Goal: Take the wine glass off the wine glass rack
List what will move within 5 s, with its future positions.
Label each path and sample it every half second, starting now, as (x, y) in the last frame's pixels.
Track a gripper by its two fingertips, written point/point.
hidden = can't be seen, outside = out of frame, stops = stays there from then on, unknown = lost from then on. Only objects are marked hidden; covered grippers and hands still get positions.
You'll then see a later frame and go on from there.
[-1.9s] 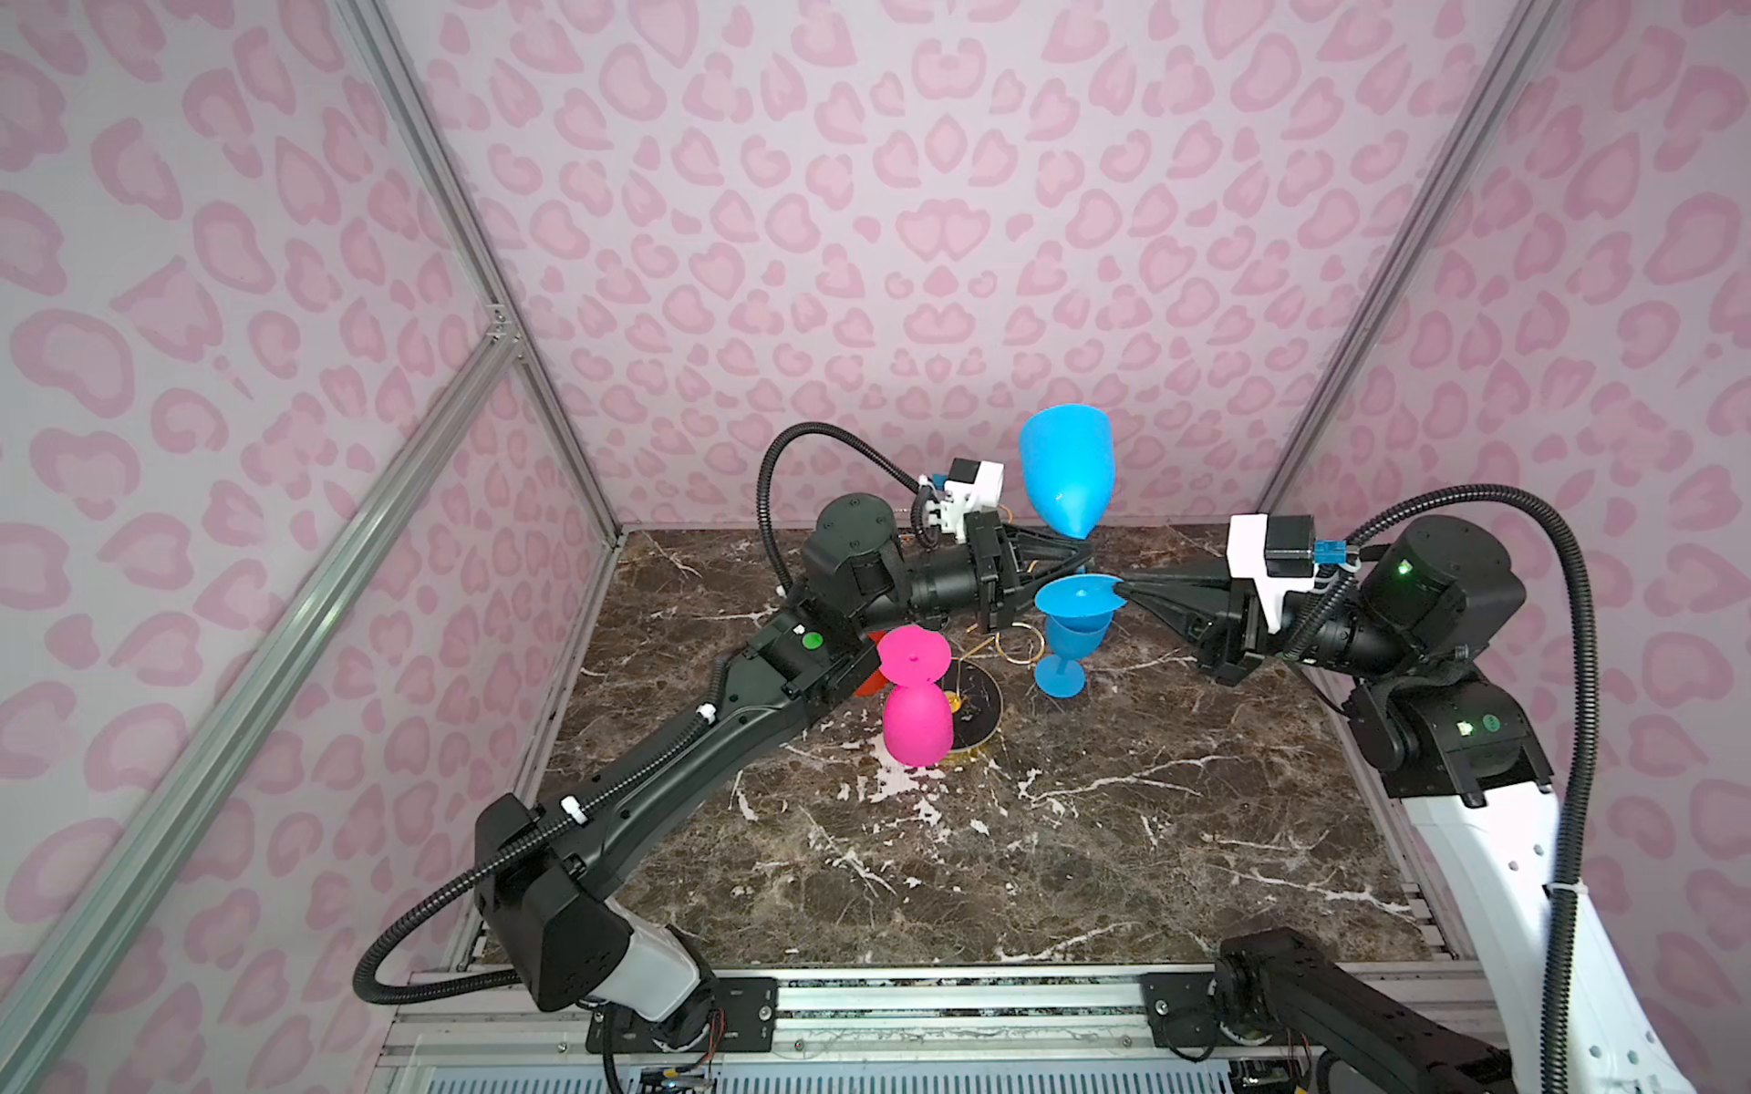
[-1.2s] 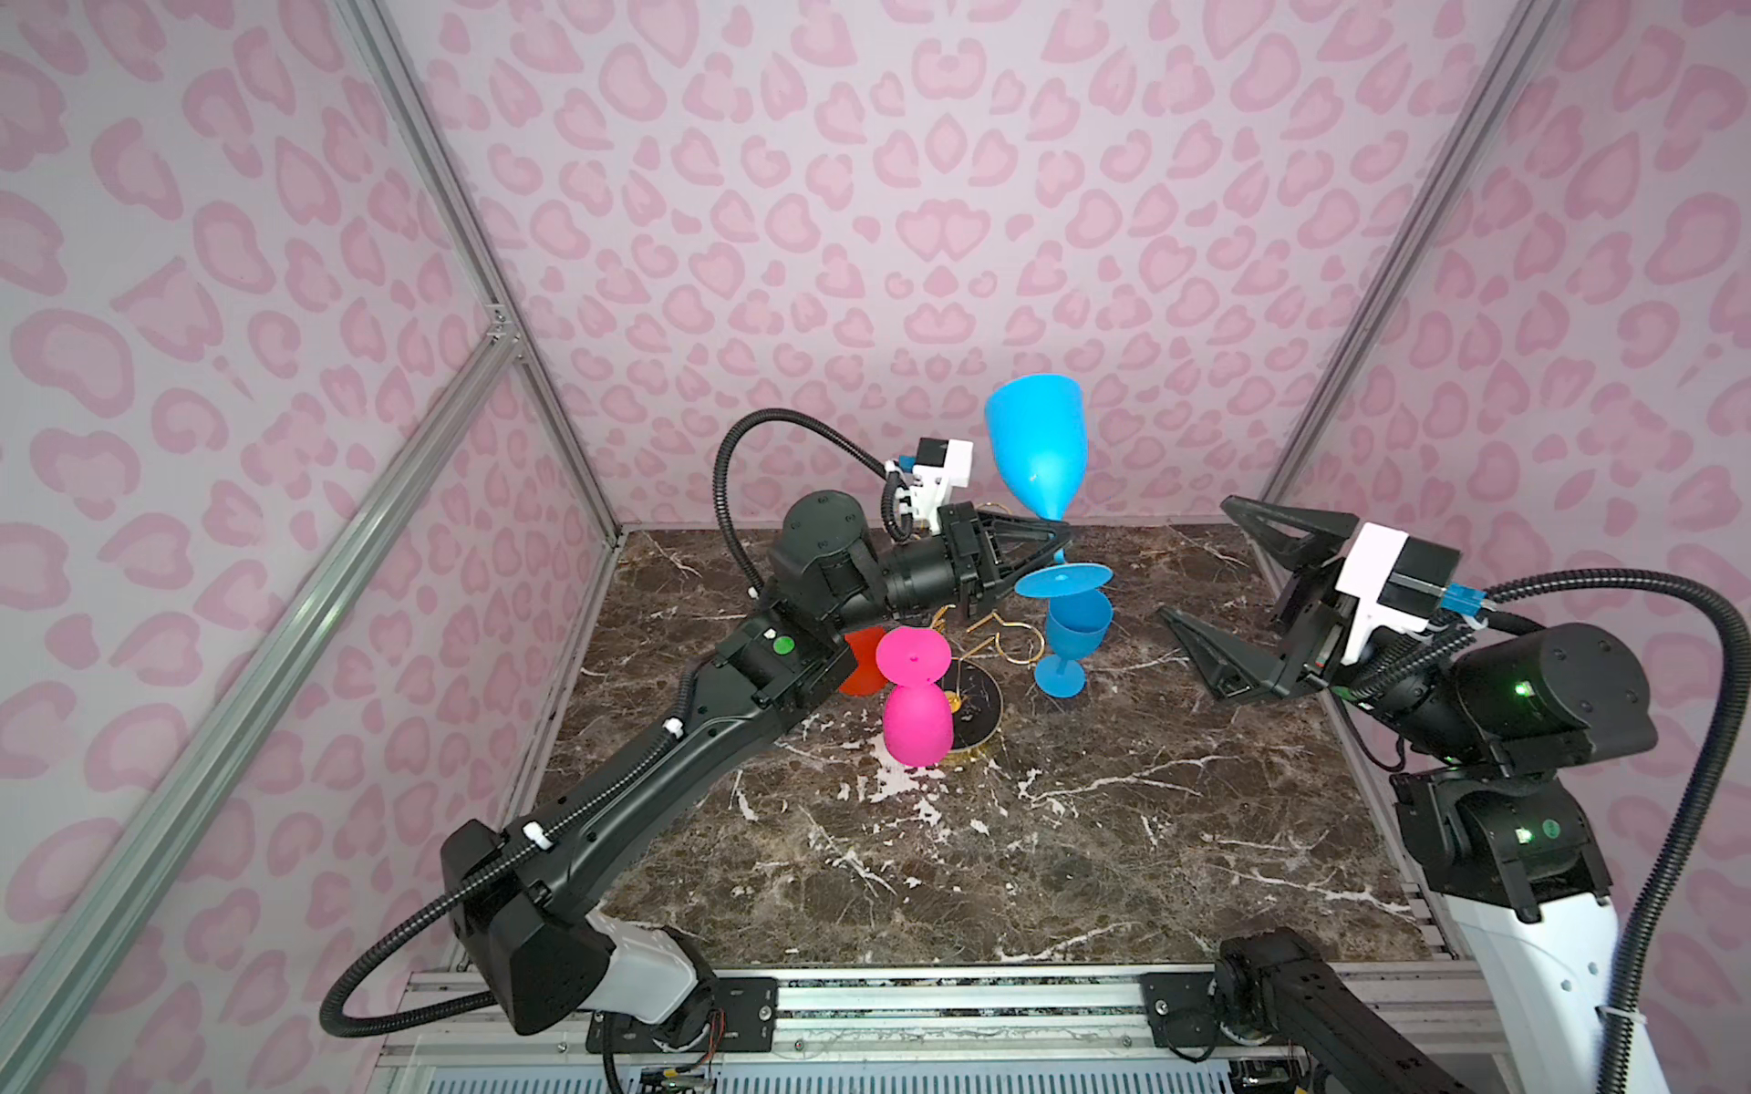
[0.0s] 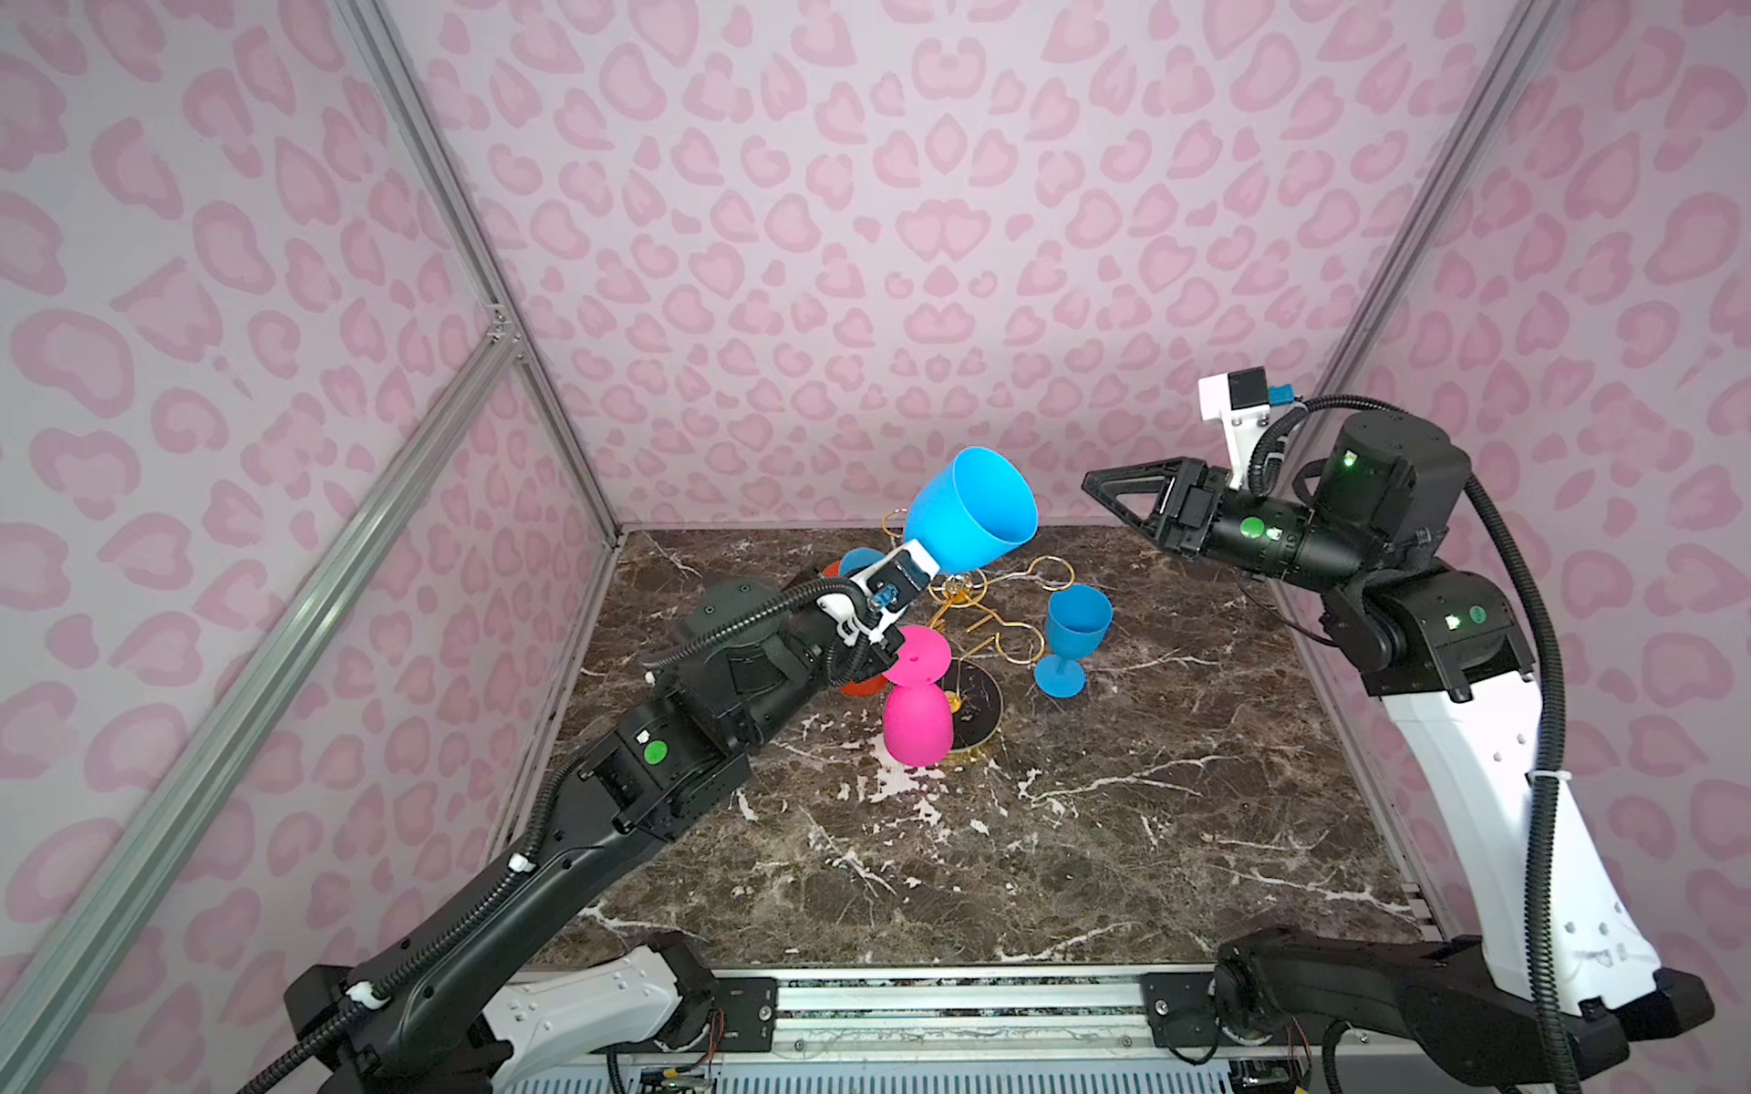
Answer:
blue wine glass: (952, 520) (958, 561) (964, 571) (970, 578) (977, 576) (1139, 511) (1212, 573) (1165, 706) (1111, 695) (1103, 689) (1096, 698)
robot's left gripper: (905, 557)/(911, 565) (897, 572)/(901, 580) (904, 580)/(908, 588) (911, 584)/(914, 592) (881, 554)/(919, 635) (831, 562)/(891, 638) (822, 571)/(886, 646) stops
robot's right gripper: (1086, 481)/(1100, 492) (1056, 529)/(1065, 535) (1034, 570)/(1044, 572) (1025, 578)/(1027, 578) (1032, 572)/(1033, 572) (1190, 479)/(1192, 480) (1279, 576)/(1282, 577) (1214, 702)/(1217, 702) (1153, 685)/(1156, 685) (1140, 674)/(1142, 674) (1128, 681)/(1130, 681)

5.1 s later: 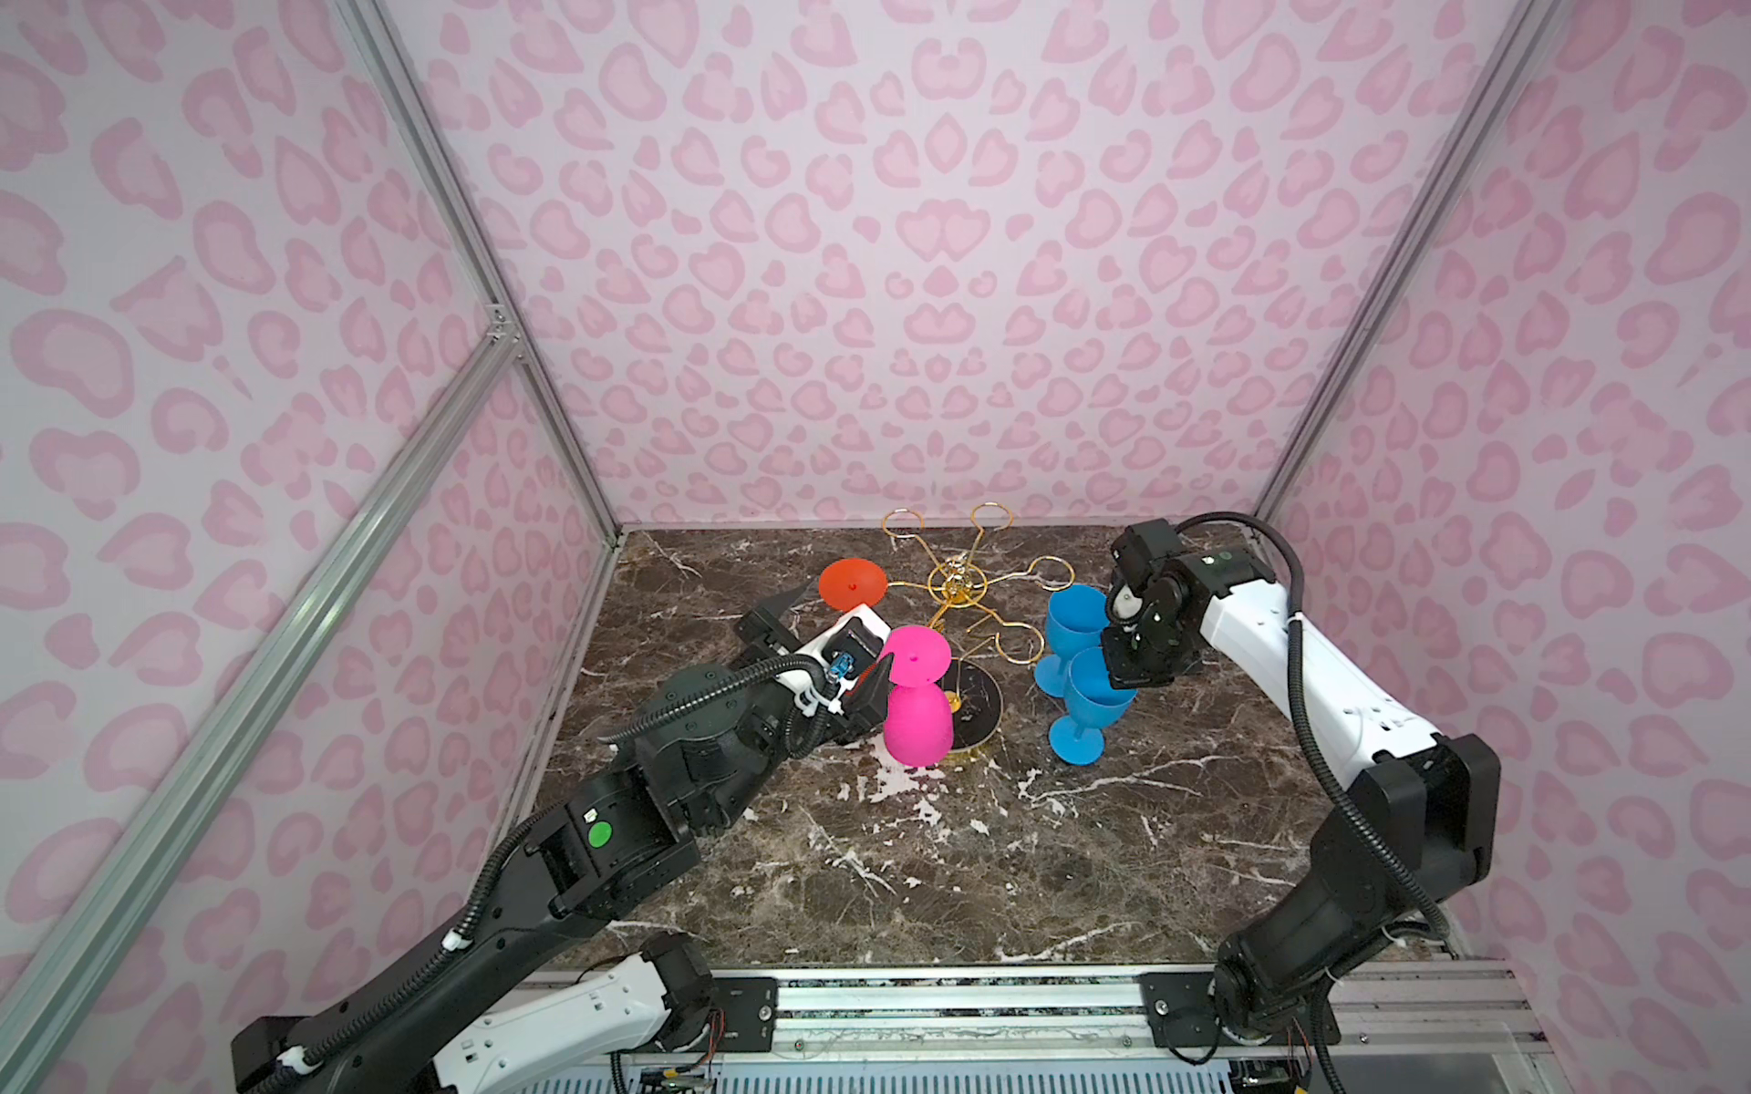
robot's left gripper: (816, 582)/(888, 653) (813, 582)/(886, 653) (809, 585)/(883, 655) (809, 586)/(883, 656) (809, 588)/(882, 658) (809, 591)/(881, 662) (809, 592)/(882, 662) (809, 592)/(882, 662) (809, 592)/(882, 662) (755, 564)/(852, 615) (790, 613)/(867, 623)
robot's right gripper: (1128, 682)/(1130, 681) (1127, 681)/(1130, 681) (1124, 679)/(1126, 679) (1120, 678)/(1122, 678) (1120, 678)/(1122, 678) (1120, 679)/(1123, 679) (1115, 678)/(1128, 677) (1113, 676)/(1133, 674) (1120, 659)/(1148, 657) (1168, 606)/(1200, 605) (1152, 587)/(1179, 588)

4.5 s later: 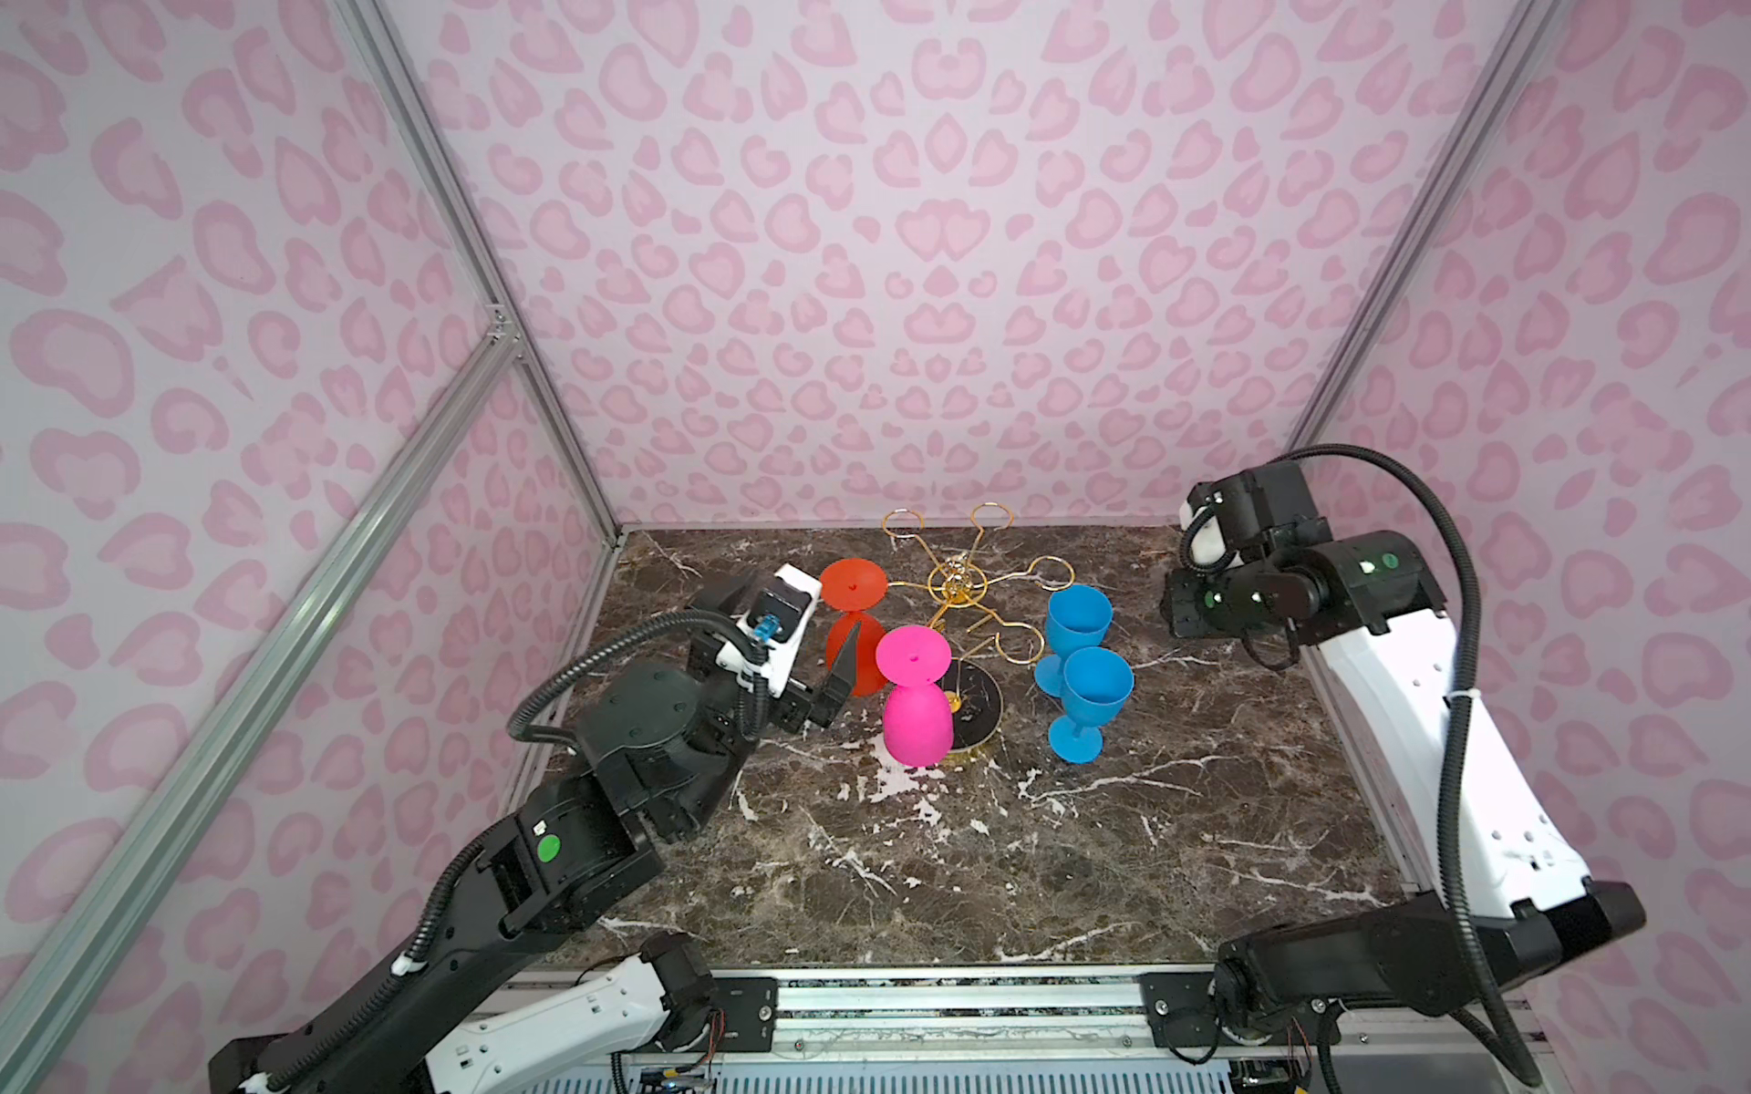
pink wine glass: (916, 700) (916, 700) (916, 700) (916, 700) (916, 700) (916, 697) (906, 681) (900, 681) (895, 676) stops
robot's left gripper: (762, 568)/(856, 622) (785, 608)/(864, 622) (858, 678)/(904, 659) (880, 688)/(914, 670) (890, 683)/(916, 668) (898, 678)/(912, 669) (901, 671)/(907, 667) (901, 665)/(904, 662) (890, 657)/(892, 654) (891, 647)/(892, 644) (897, 637)/(899, 634)
robot's right gripper: (1165, 609)/(1198, 608) (1155, 588)/(1182, 588) (1129, 603)/(1151, 601) (1135, 601)/(1157, 600) (1137, 601)/(1158, 601) (1143, 604)/(1164, 604) stops

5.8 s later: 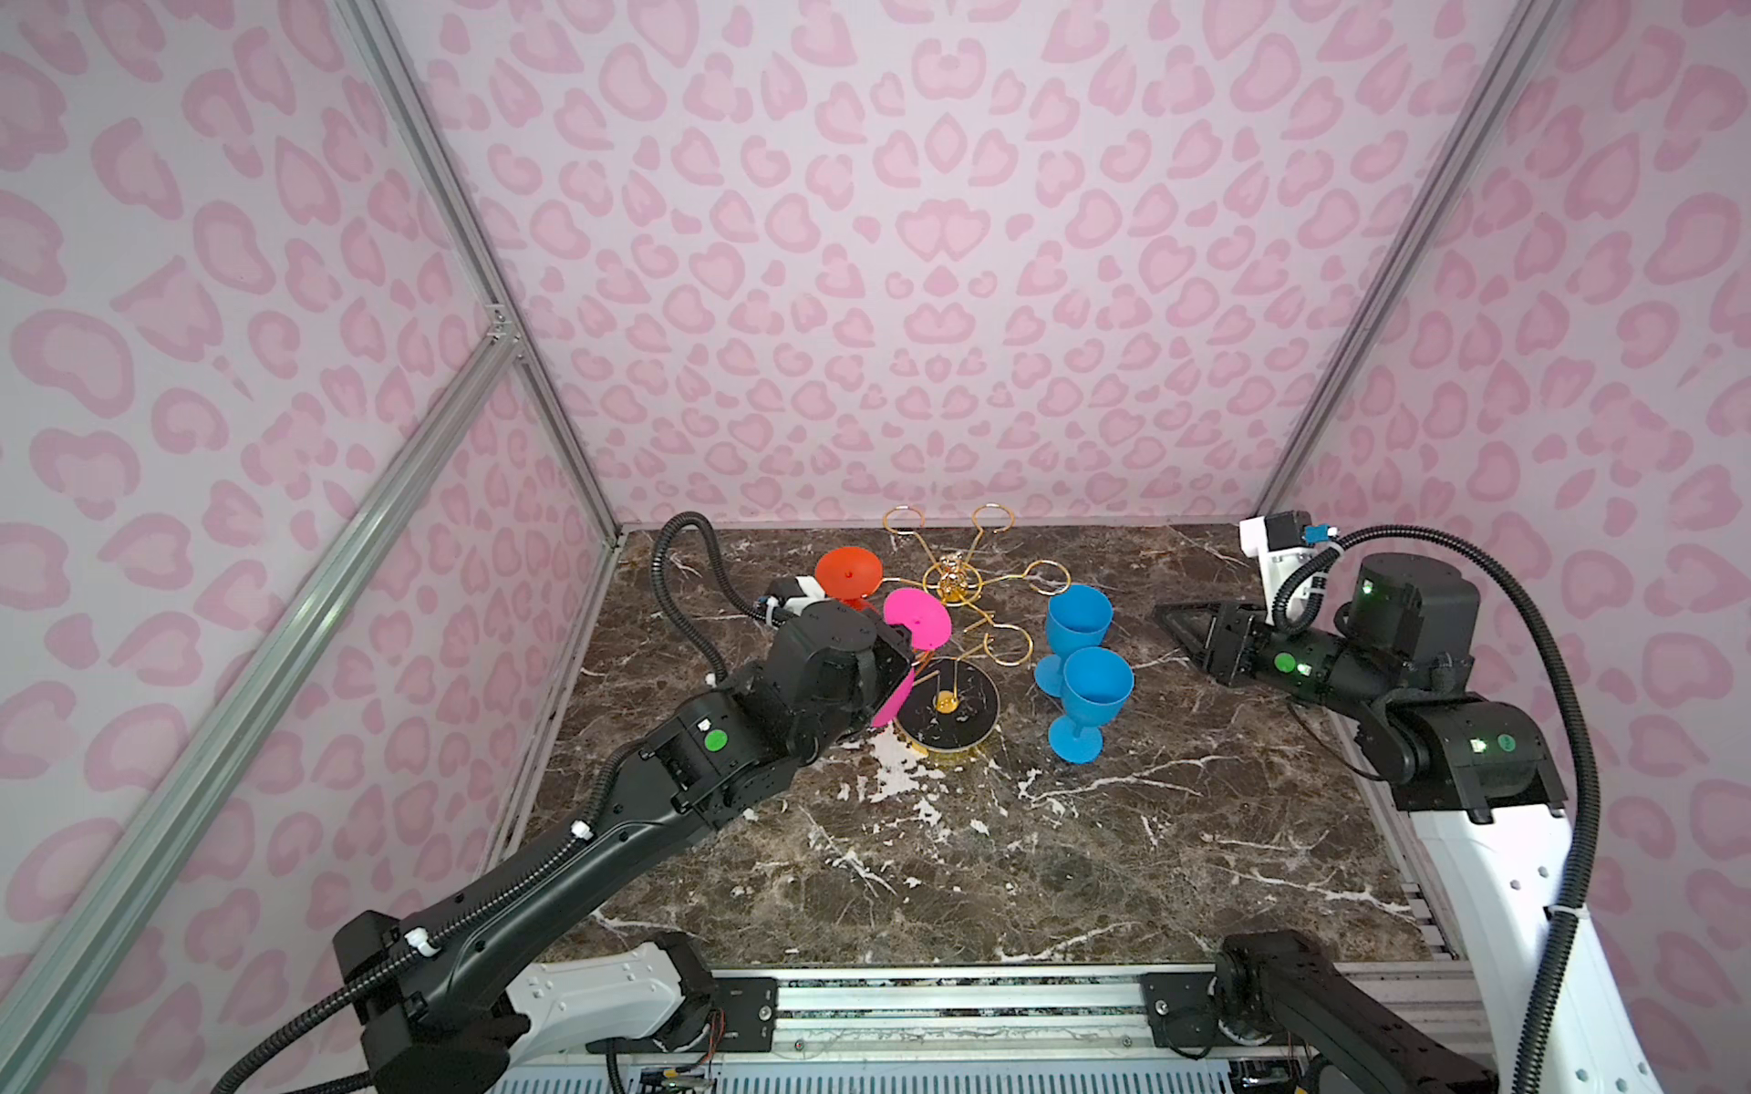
pink wine glass: (895, 659) (889, 654) (886, 650) (884, 646) (881, 643) (865, 654) (836, 662) (803, 636) (795, 573) (845, 527) (914, 505)
robot's left gripper: (904, 631)/(906, 628) (897, 627)/(899, 624) (891, 627)/(893, 624) (892, 624)/(894, 621) (891, 609)/(892, 606) (880, 615)/(881, 612) (849, 637)/(850, 634) (814, 635)/(816, 633) (828, 594)/(832, 594) (883, 579)/(887, 581) (940, 603)/(943, 607)
robot's right gripper: (1156, 610)/(1174, 610) (1156, 612)/(1174, 612) (1156, 613)/(1174, 612) (1157, 614)/(1175, 613) (1159, 615)/(1177, 615) (1156, 621)/(1173, 620) (1158, 615)/(1175, 615) (1167, 588)/(1183, 589) (1164, 550)/(1175, 553) (1129, 516)/(1137, 520) (1062, 525)/(1069, 528)

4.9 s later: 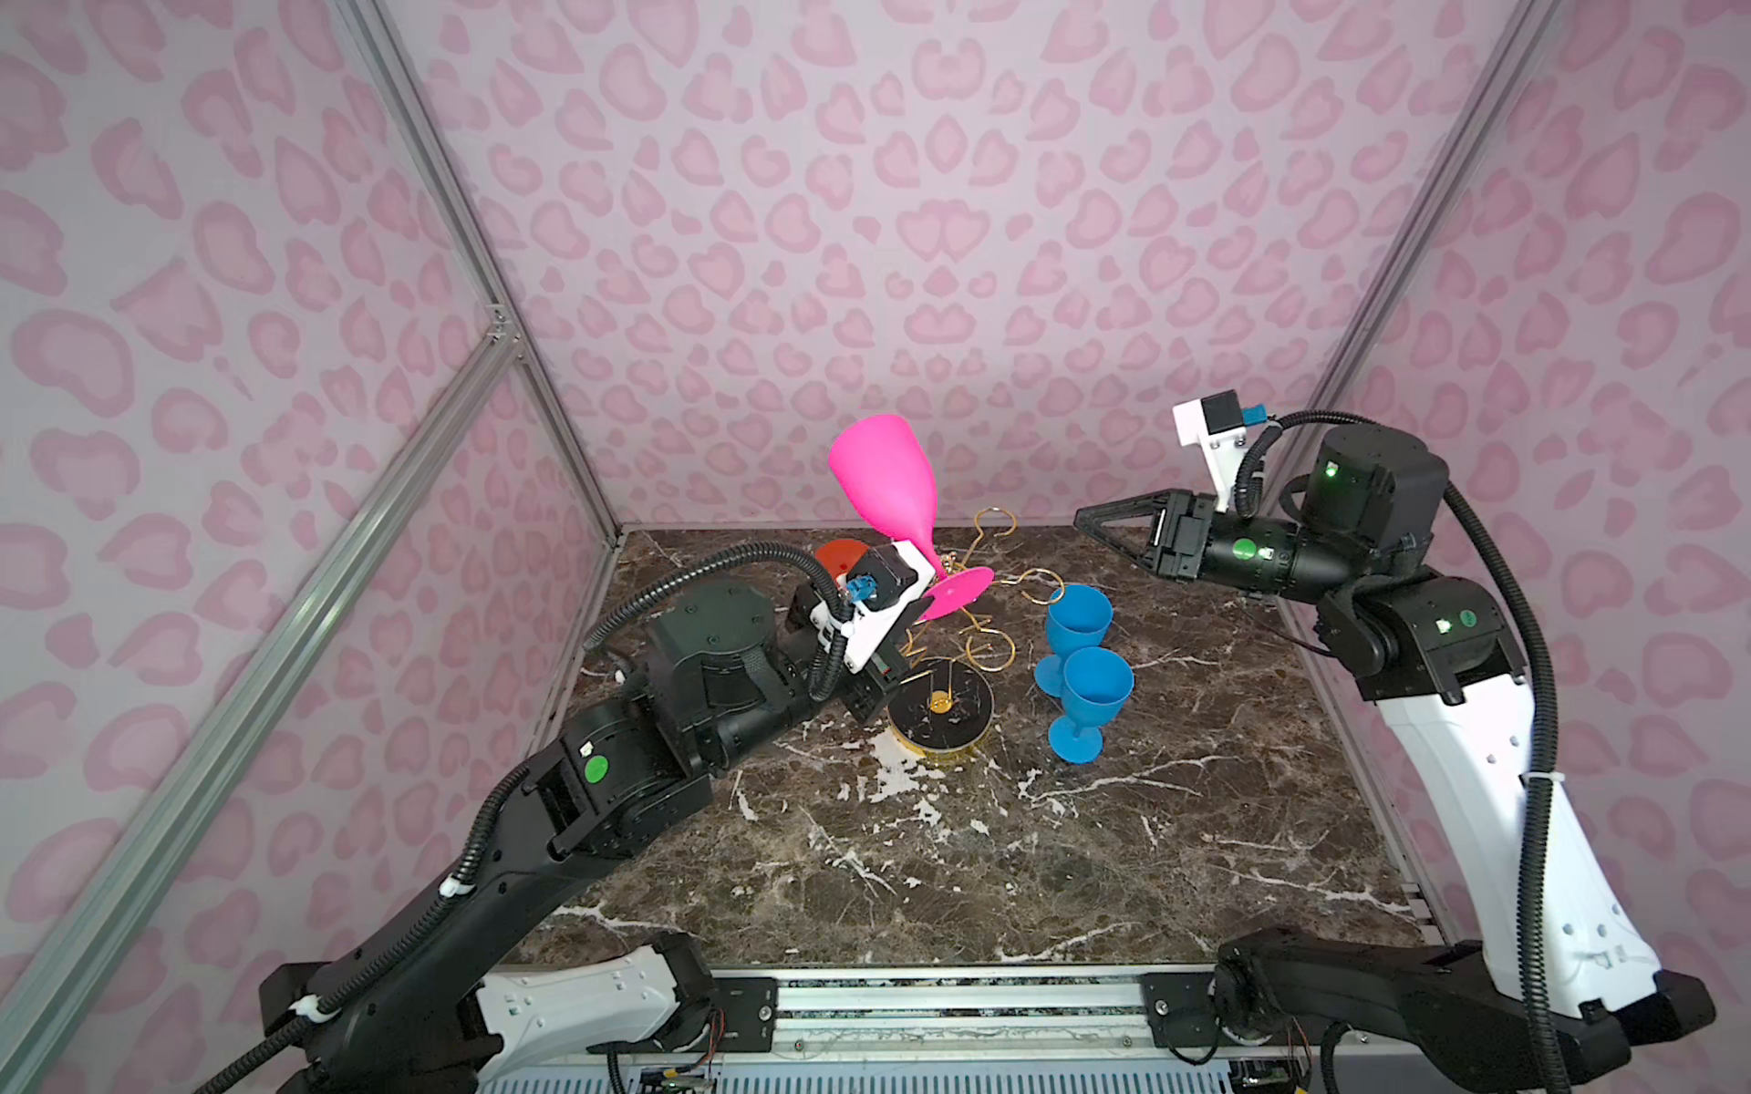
pink wine glass: (900, 503) (968, 511) (990, 522) (1004, 533) (1038, 516) (1072, 532) (1067, 608) (1054, 657) (1051, 662) (1051, 648) (922, 568)
robot's left gripper: (929, 596)/(932, 600) (974, 620)/(976, 625) (991, 634)/(993, 639) (1000, 645)/(1002, 650) (936, 598)/(997, 692) (882, 574)/(955, 578) (961, 625)/(997, 596) (985, 643)/(1013, 623) (1008, 661)/(1015, 657) (1009, 668)/(1012, 667) (892, 542)/(895, 541)
robot's right gripper: (1077, 518)/(1084, 522) (1013, 557)/(1020, 558) (996, 597)/(1002, 597) (997, 606)/(999, 606) (1019, 592)/(1021, 592) (1081, 575)/(1084, 572) (1081, 676)/(1084, 671) (1080, 707)/(1083, 701) (1094, 715)/(1096, 708) (1096, 747)/(1140, 658) (1240, 705)/(1341, 627)

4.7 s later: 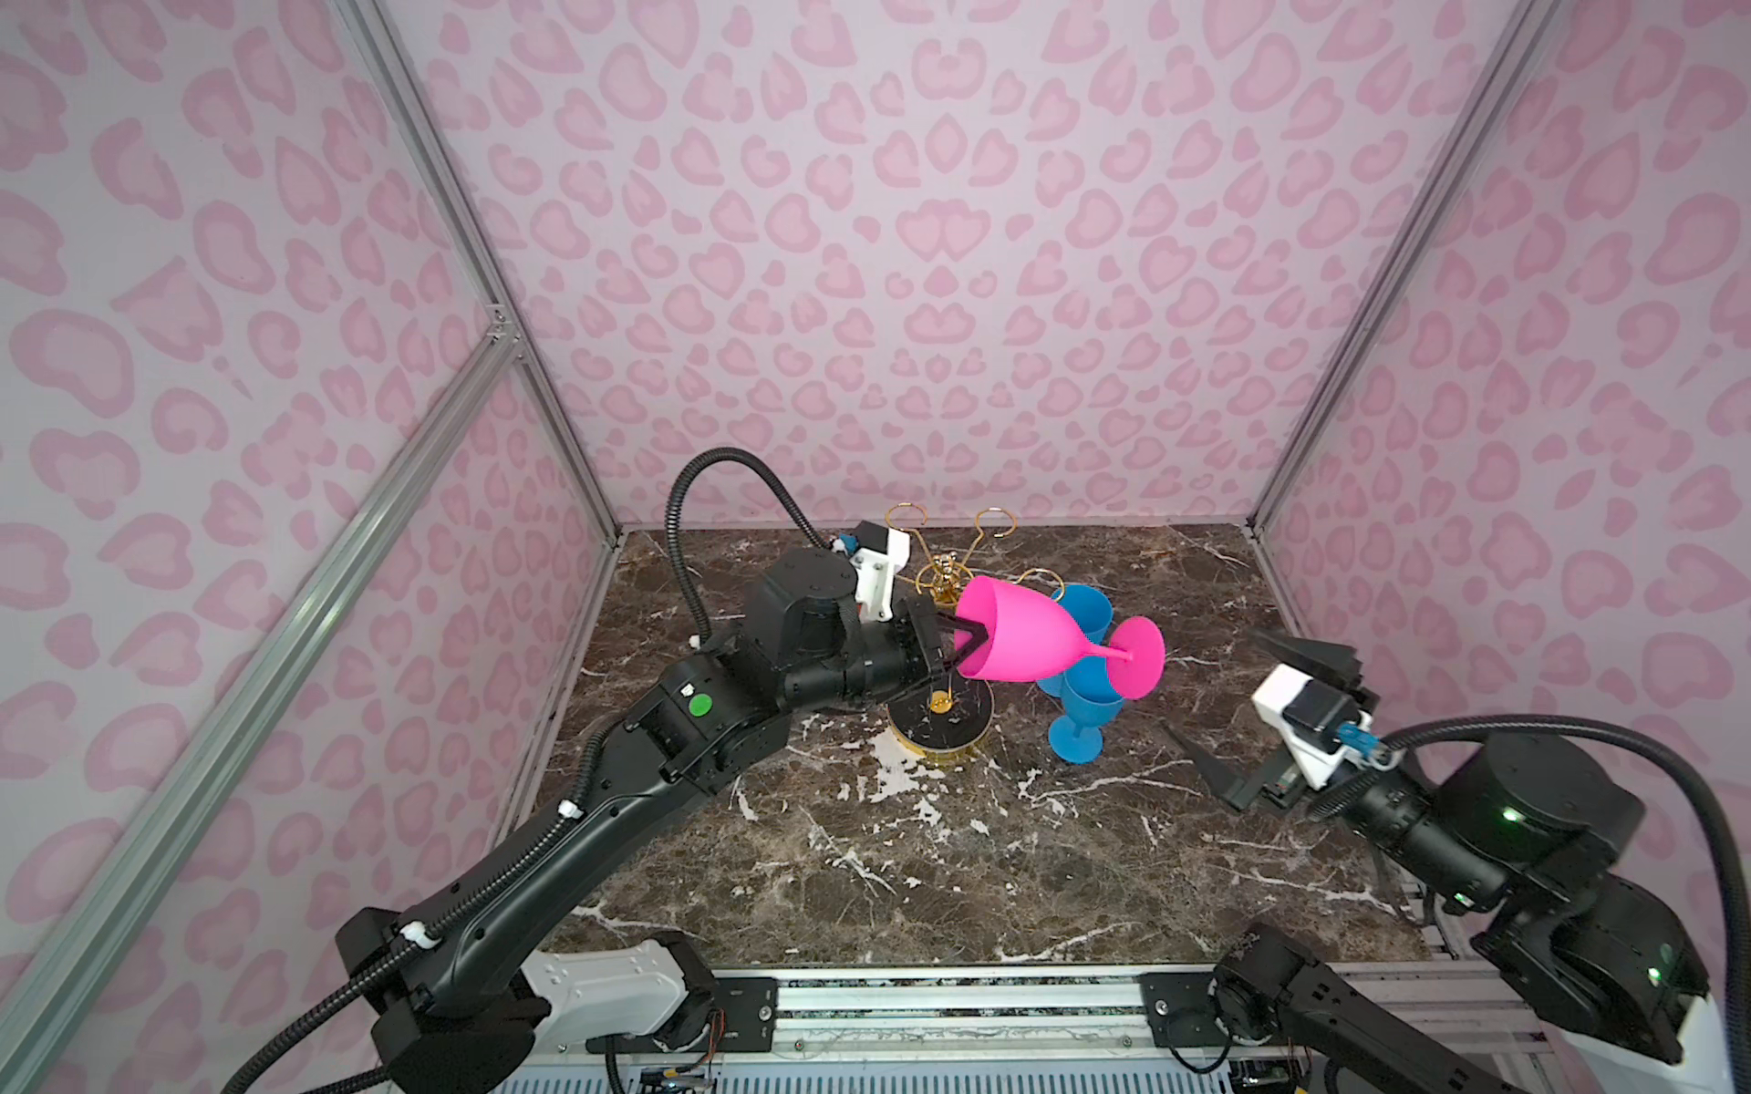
pink wine glass: (1042, 635) (817, 509) (707, 493) (744, 552) (792, 591) (799, 590) stops
robot's left gripper: (981, 631)/(983, 630) (756, 494)/(759, 493) (645, 498)/(649, 496) (719, 573)/(722, 572) (756, 592)/(759, 591) (771, 565)/(774, 565) (773, 575)/(776, 575) (760, 576)/(786, 577) (741, 543)/(781, 541) (731, 518)/(770, 509) (755, 535)/(787, 518)
robot's right gripper: (1164, 717)/(1241, 629) (1230, 702)/(1328, 630) (1185, 688)/(1273, 617) (1184, 686)/(1272, 615) (1172, 698)/(1255, 625) (1183, 705)/(1266, 634) (1182, 704)/(1264, 634) (1173, 703)/(1254, 633) (1174, 704)/(1255, 634) (1177, 705)/(1257, 635) (1184, 694)/(1269, 632)

